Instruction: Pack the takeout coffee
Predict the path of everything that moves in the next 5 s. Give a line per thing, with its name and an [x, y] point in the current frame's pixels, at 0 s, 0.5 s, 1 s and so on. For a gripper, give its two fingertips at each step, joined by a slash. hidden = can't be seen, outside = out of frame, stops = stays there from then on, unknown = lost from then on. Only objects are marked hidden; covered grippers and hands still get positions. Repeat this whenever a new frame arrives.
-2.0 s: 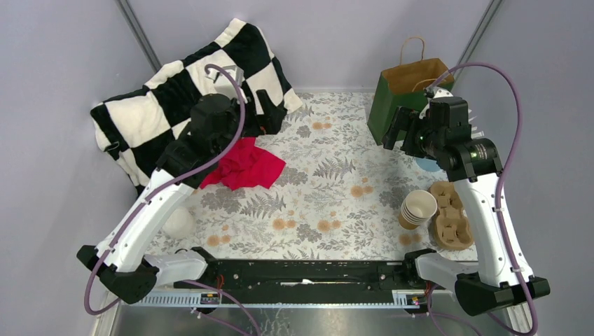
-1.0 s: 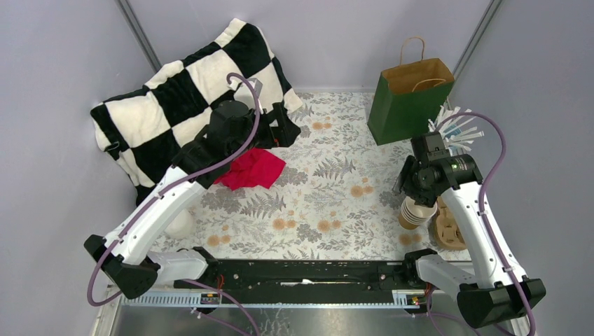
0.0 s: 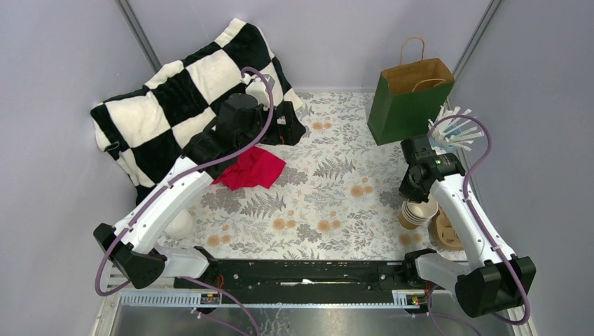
brown paper cup: [420, 208] [415, 190] [410, 173] [356, 177] [319, 191] stops
robot's left gripper: [278, 127]/[305, 129] [279, 127]/[306, 129] [278, 126]/[305, 128] [260, 123]/[289, 121] [233, 125]/[263, 118] [232, 126]/[262, 119] [239, 159]/[267, 150] [199, 191]/[220, 170] [178, 212]/[190, 197] [182, 212]/[188, 206] [184, 213]/[187, 209]
robot's right gripper: [407, 198]/[409, 199] [411, 197]/[411, 197] [418, 174]/[418, 174] [335, 180]/[335, 180] [310, 194]/[310, 194] [305, 190]/[314, 182] [338, 183]/[354, 177] [341, 177]/[359, 171] [338, 180]/[355, 174] stops

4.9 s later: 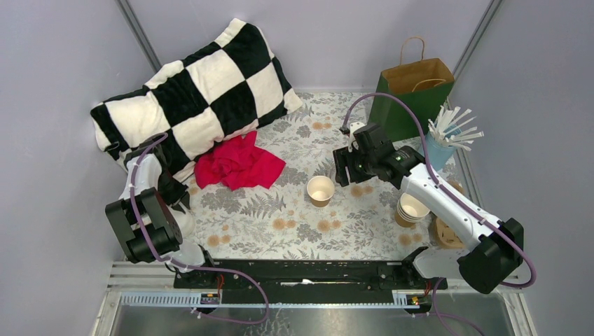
white plastic lid: [178, 223] [178, 223] [186, 209] [205, 175] [224, 140] [272, 117] [301, 116] [303, 125] stops
robot's left gripper: [184, 212]/[187, 209] [184, 212]/[185, 211] [184, 212]/[184, 212] [180, 210]/[180, 210] [202, 147]/[202, 147] [291, 101]/[291, 101] [293, 116]/[293, 116] [297, 122]/[297, 122] stops
robot's right gripper: [337, 179]/[354, 173] [337, 179]/[354, 173] [337, 179]/[354, 174] [337, 179]/[354, 173] [338, 179]/[355, 172] [330, 144]/[352, 141] [322, 121]/[333, 125] [305, 119]/[317, 127] [298, 118]/[311, 125] stops

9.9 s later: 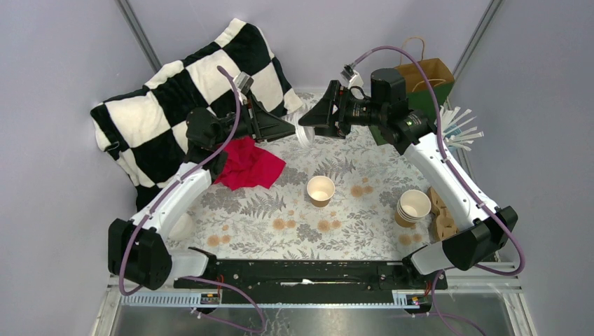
white plastic lid: [304, 131] [318, 157] [322, 187] stops
robot's left gripper: [297, 128]/[295, 125] [266, 140]/[277, 131] [260, 175]/[277, 163] [257, 173]/[275, 161] [257, 172]/[275, 160] [257, 171]/[275, 160] [257, 171]/[275, 160] [258, 171]/[277, 160] [294, 186]/[303, 180] [300, 190]/[306, 186] [302, 192]/[307, 189]
robot's right gripper: [299, 122]/[310, 131] [309, 149]/[328, 150] [312, 185]/[334, 178] [314, 192]/[335, 182] [310, 189]/[332, 179] [309, 189]/[331, 179] [310, 188]/[332, 178] [308, 184]/[332, 173] [337, 180]/[351, 184] [338, 184]/[344, 188] [337, 185]/[343, 189]

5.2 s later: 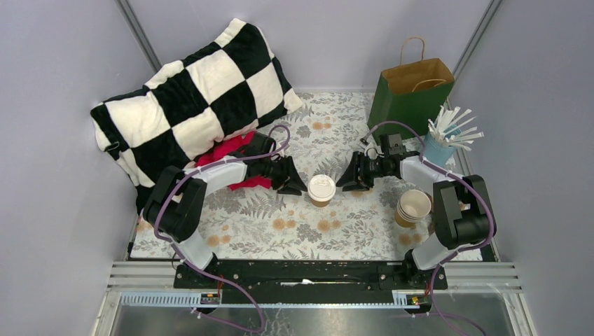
robot's left gripper: [302, 193]/[307, 189] [301, 194]/[308, 189] [301, 193]/[308, 188] [301, 193]/[307, 190] [300, 193]/[305, 190] [296, 188]/[305, 185] [277, 171]/[296, 166] [270, 172]/[291, 167] stops
robot's right gripper: [336, 185]/[342, 189] [335, 186]/[340, 190] [334, 186]/[339, 190] [333, 187]/[338, 192] [333, 188]/[339, 193] [336, 177]/[344, 182] [306, 178]/[328, 168] [310, 190]/[331, 175] stops

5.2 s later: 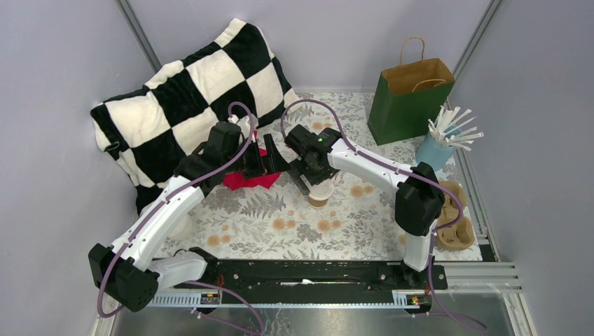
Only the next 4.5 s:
brown paper cup: [318, 191] [318, 192] [318, 192] [318, 192] [318, 192] [371, 175] [395, 167] stops
white plastic lid: [320, 187] [319, 190] [319, 190] [318, 190] [319, 189] [372, 171] [396, 162] stops
robot's left gripper: [270, 172]/[290, 167] [270, 172]/[290, 167] [270, 172]/[290, 167] [270, 172]/[290, 167] [270, 172]/[290, 167] [269, 172]/[290, 168] [269, 168]/[291, 165] [271, 157]/[294, 157] [275, 165]/[298, 165] [278, 164]/[302, 163]
robot's right gripper: [308, 192]/[329, 178] [307, 190]/[329, 176] [307, 192]/[328, 178] [308, 194]/[328, 181] [309, 192]/[328, 180] [375, 161]/[398, 161] [384, 157]/[411, 159] [423, 150]/[450, 163] [437, 192]/[447, 202] [433, 183]/[442, 190]

